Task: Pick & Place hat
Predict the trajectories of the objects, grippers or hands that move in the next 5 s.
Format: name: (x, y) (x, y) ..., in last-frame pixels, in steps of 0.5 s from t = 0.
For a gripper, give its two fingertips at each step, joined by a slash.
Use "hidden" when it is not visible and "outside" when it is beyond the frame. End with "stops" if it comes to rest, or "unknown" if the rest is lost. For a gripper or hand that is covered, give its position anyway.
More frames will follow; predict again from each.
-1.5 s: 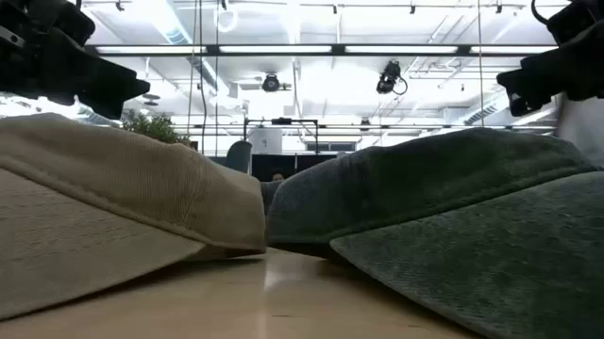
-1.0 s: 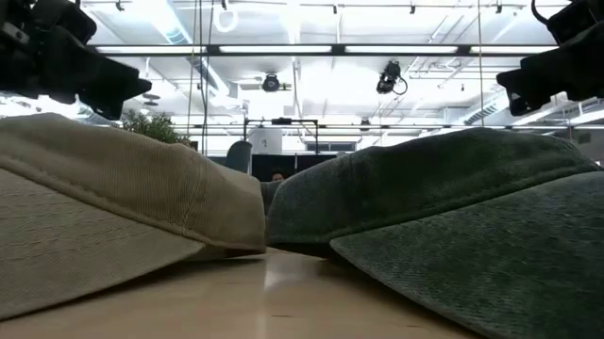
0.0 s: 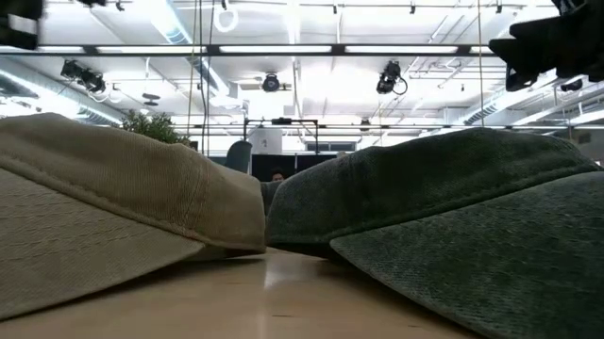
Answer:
dark green baseball cap: hidden hidden hidden hidden (87, 45) (168, 84) (182, 137) hidden hidden hidden hidden
dark green baseball cap: (467, 224) (467, 224) (467, 224) (489, 224) stops
tan baseball cap: (102, 205) (103, 206) (105, 206) (128, 215) stops
robot's left gripper: outside outside outside outside (105, 21)/(105, 21) (185, 77)/(185, 77) (181, 132)/(181, 132) (167, 175)/(168, 176) (156, 184)/(165, 189) (225, 144)/(232, 145) (290, 153)/(291, 155)
robot's right gripper: (509, 34)/(490, 46) (509, 37)/(490, 50) (509, 39)/(490, 49) (509, 40)/(490, 51) (509, 38)/(490, 49) (509, 38)/(490, 49) (510, 43)/(490, 54) (510, 45)/(490, 56) (510, 45)/(490, 56) (506, 38)/(487, 52) (502, 62)/(484, 73)

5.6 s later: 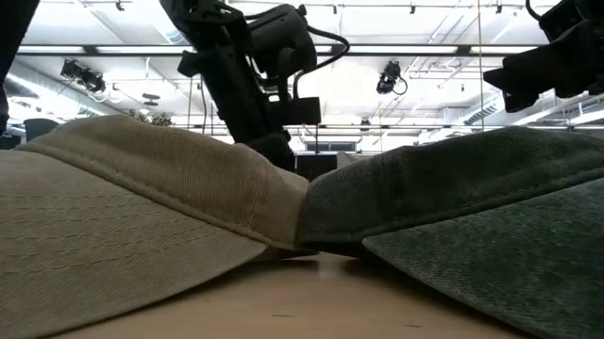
dark green baseball cap: hidden (264, 94) (209, 67) (171, 72) (170, 111) (170, 134) hidden hidden hidden hidden hidden
dark green baseball cap: (489, 224) (489, 224) (489, 224) (489, 224) (489, 224) (489, 224) (489, 224) (489, 224) (487, 219) (483, 212) (440, 191)
robot's left gripper: (293, 207)/(294, 214) (306, 133)/(306, 133) (218, 50)/(217, 50) (171, 74)/(170, 74) (191, 144)/(190, 144) (184, 157)/(178, 161) (205, 110)/(202, 114) (248, 105)/(252, 102) (256, 102)/(262, 97) (262, 96)/(270, 88) (271, 87)/(279, 73)
robot's right gripper: (502, 66)/(484, 78) (504, 76)/(486, 89) (502, 67)/(484, 80) (501, 61)/(483, 74) (501, 60)/(483, 73) (500, 58)/(483, 71) (496, 30)/(478, 45) (502, 25)/(472, 48) outside/(531, 113) outside/(592, 209) (471, 131)/(469, 131)

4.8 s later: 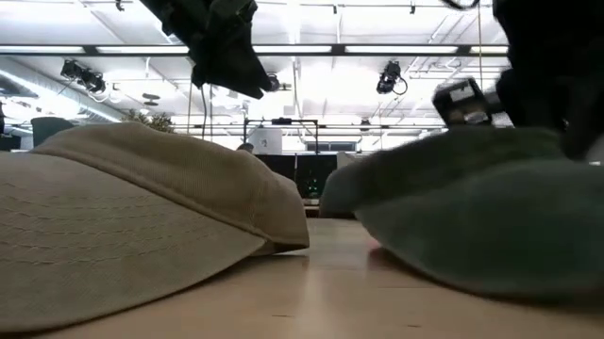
dark green baseball cap: (481, 207) (379, 168) (347, 142) (332, 120) (322, 95) (310, 75) (304, 116) (276, 108) (217, 67) (180, 73) (187, 78)
robot's left gripper: (263, 96)/(270, 88) (277, 76)/(281, 59) (293, 71)/(297, 54) (325, 71)/(329, 57) (335, 68)/(337, 55) (339, 50)/(336, 32) (335, 48)/(335, 47) (301, 42)/(301, 42) outside (190, 24)/(190, 24) (210, 4)/(210, 3)
robot's right gripper: (553, 158)/(547, 158) (413, 137)/(412, 137) (394, 134)/(394, 133) (389, 118)/(388, 117) (383, 104)/(382, 104) (365, 83)/(364, 82) (365, 80)/(356, 72) (402, 79)/(373, 61) (418, 90)/(390, 79) (419, 91)/(392, 80) (410, 96)/(385, 85)

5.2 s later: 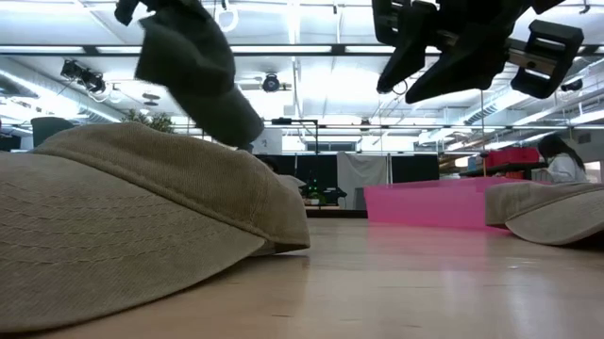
dark green baseball cap: (196, 75) (196, 76) (196, 77) (193, 84) (182, 115) (151, 122) (147, 123) (147, 123) (143, 137) stops
robot's left gripper: (208, 14)/(208, 14) (206, 11)/(207, 11) (197, 29)/(197, 29) (200, 28)/(201, 28) (189, 76)/(191, 75) (126, 117)/(139, 114) (100, 107)/(112, 107) (162, 107)/(164, 106) (105, 183)/(105, 183) (150, 119)/(150, 119) (228, 59)/(230, 55)
robot's right gripper: (406, 98)/(382, 87) (405, 100)/(380, 89) (411, 108)/(387, 97) (410, 107)/(385, 97) (414, 111)/(389, 101) (422, 120)/(396, 110) (420, 118)/(395, 108) (419, 117)/(394, 107) (423, 117)/(399, 113) (435, 128)/(411, 126) (496, 118)/(470, 123)

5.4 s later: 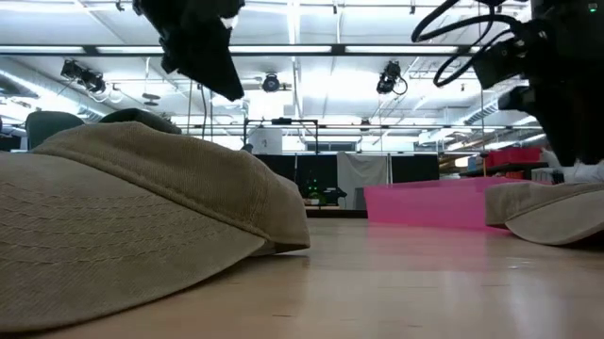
tan baseball cap: (555, 213) (547, 215) (545, 218) (529, 162) (501, 136) (465, 158) (465, 184) (463, 193) (462, 192) (462, 192) (457, 190)
robot's right gripper: (590, 163)/(567, 165) (565, 202)/(540, 201) (562, 215)/(559, 215) (536, 129)/(535, 130) (472, 84)/(472, 84) (442, 146)/(442, 146) (448, 190)/(448, 190) (428, 174)/(420, 168) (449, 173)/(431, 163) (450, 180)/(434, 172) (445, 178)/(444, 177)

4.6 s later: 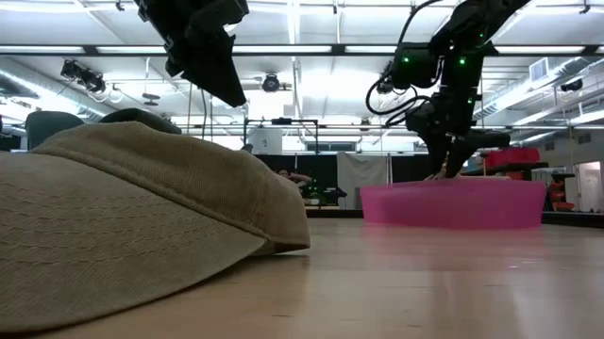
tan baseball cap: (462, 192) (456, 190) (446, 185) (444, 194) (444, 202) stops
tan baseball cap: (126, 218) (126, 218) (126, 218) (126, 218) (126, 218) (126, 218) (126, 218) (171, 203) (273, 165) (324, 145) (319, 151)
robot's left gripper: (239, 104)/(244, 103) (239, 104)/(244, 103) (239, 104)/(244, 103) (239, 105)/(244, 103) (237, 97)/(238, 89) (231, 88)/(225, 71) (152, 133)/(118, 99) (101, 187)/(52, 164) (287, 130)/(287, 129) (327, 120)/(327, 120) (327, 125)/(328, 123)
robot's right gripper: (449, 179)/(436, 174) (447, 175)/(446, 175) (433, 166)/(433, 166) (434, 168)/(427, 164) (430, 160)/(416, 154) (399, 98)/(381, 104) (407, 74)/(384, 84) (402, 69)/(380, 79) (382, 34)/(360, 49) (348, 98)/(334, 98) (353, 136)/(347, 136)

